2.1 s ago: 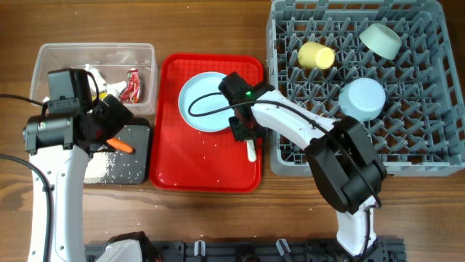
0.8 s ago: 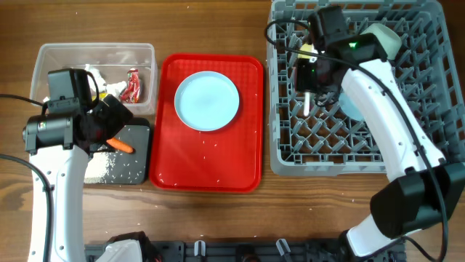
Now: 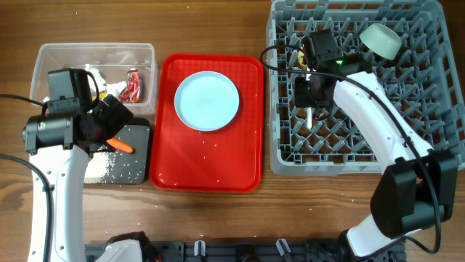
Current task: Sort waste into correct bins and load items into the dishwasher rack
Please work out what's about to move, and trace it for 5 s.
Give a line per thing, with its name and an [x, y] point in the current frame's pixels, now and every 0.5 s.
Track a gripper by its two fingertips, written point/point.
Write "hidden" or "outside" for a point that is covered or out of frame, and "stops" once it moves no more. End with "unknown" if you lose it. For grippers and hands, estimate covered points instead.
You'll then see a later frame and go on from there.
white plastic spoon: [310, 102] [318, 103] [317, 104] [317, 104] [316, 105] [309, 113] [305, 119] stops
light blue plate: [206, 101] [206, 101] [206, 101] [206, 101] [206, 101] [206, 101] [206, 101] [206, 101] [206, 101] [205, 101] [211, 93]
robot's right gripper: [308, 99]/[309, 99] [298, 100]/[318, 100] [295, 101]/[315, 101] [304, 101]/[305, 101] [295, 100]/[315, 101] [298, 102]/[327, 100] [271, 106]/[295, 104] [226, 83]/[242, 79] [229, 93]/[241, 91] [235, 93]/[235, 92] [235, 80]/[235, 80]

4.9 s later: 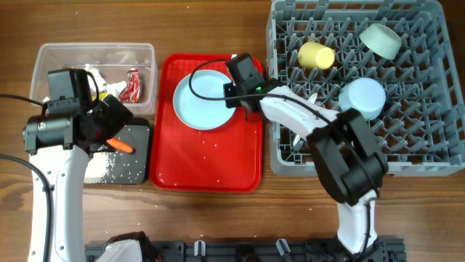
light blue plate: [205, 100] [235, 64] [360, 47] [375, 42] [366, 46] [356, 50] stops
robot's right gripper: [235, 91]/[235, 91] [280, 55]/[280, 55] [411, 52]/[411, 52] [389, 32]/[389, 32] [370, 35]/[400, 22] [344, 27]/[393, 24] [320, 32]/[364, 27] [330, 48]/[377, 41] [358, 137]/[418, 120] [325, 133]/[365, 124] [318, 138]/[354, 132]

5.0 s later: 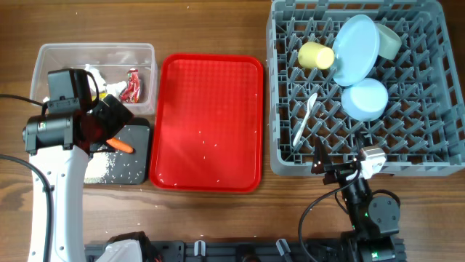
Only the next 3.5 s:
robot's left gripper: [91, 143]/[121, 114] [91, 143]/[121, 114] [80, 150]/[110, 118] [94, 166]/[121, 144] [106, 146]/[131, 133] [109, 142]/[147, 137] stops

